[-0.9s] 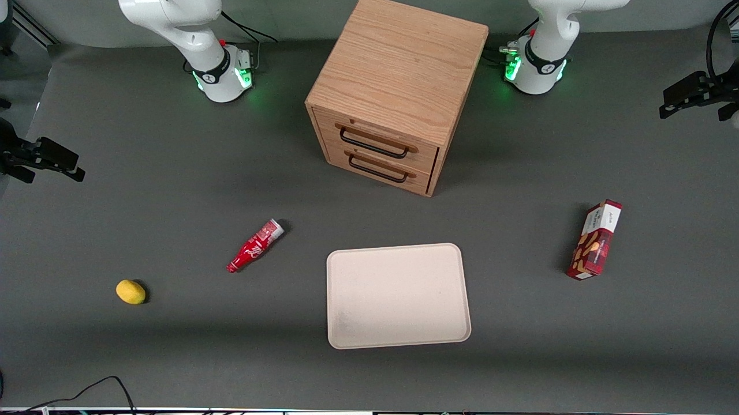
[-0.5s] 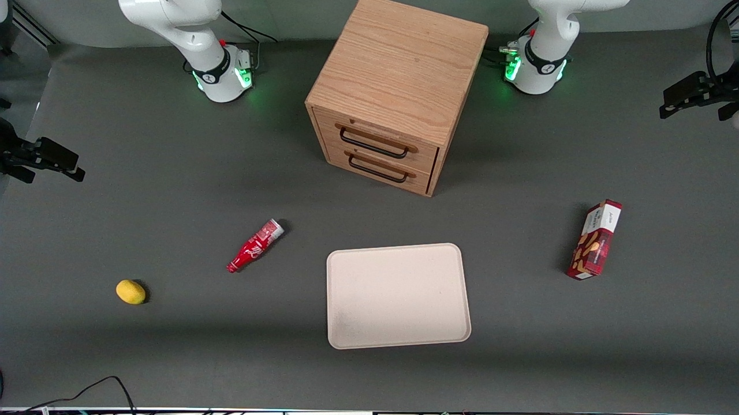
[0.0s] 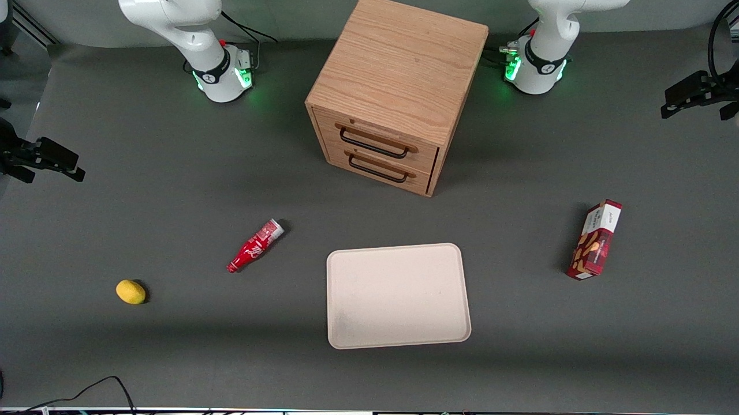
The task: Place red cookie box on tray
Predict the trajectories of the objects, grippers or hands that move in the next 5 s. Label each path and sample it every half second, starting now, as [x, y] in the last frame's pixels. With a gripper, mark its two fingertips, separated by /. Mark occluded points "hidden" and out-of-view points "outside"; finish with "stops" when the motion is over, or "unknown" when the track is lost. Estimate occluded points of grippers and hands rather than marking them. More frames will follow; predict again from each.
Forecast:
red cookie box: [595, 240] [595, 240] [595, 240] [595, 240] [595, 240] [595, 240] [595, 240] [604, 239] [616, 226] [589, 202] [533, 220]
gripper: [663, 114]/[718, 116] [699, 123]/outside [663, 192]/[704, 211] [616, 219]/[649, 236] [592, 224]/[623, 239] [584, 231]/[613, 244] [592, 238]/[599, 241] [599, 241]/[605, 244] [641, 218]/[648, 221] [615, 192]/[624, 194] [525, 219]/[533, 219]

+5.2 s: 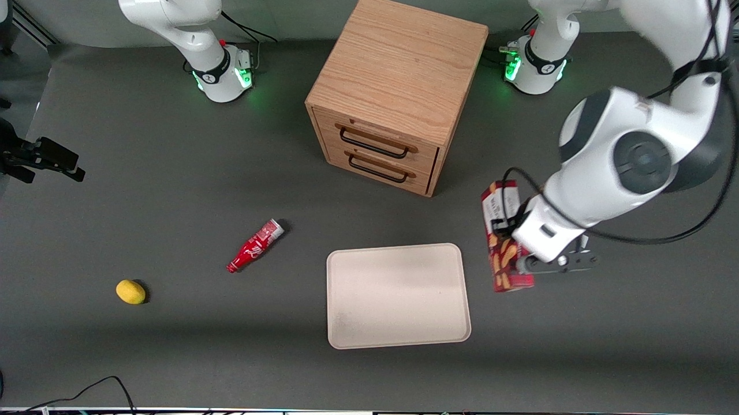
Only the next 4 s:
red cookie box: [507, 235] [477, 272] [463, 285] [457, 287] stops
gripper: [502, 237]/[510, 237] [472, 272]/[480, 271] [458, 285]/[465, 284] [453, 287]/[460, 287] [445, 287]/[473, 285] [463, 265]/[501, 261] [568, 209]/[616, 207] [662, 147]/[716, 147] [661, 119]/[712, 119]

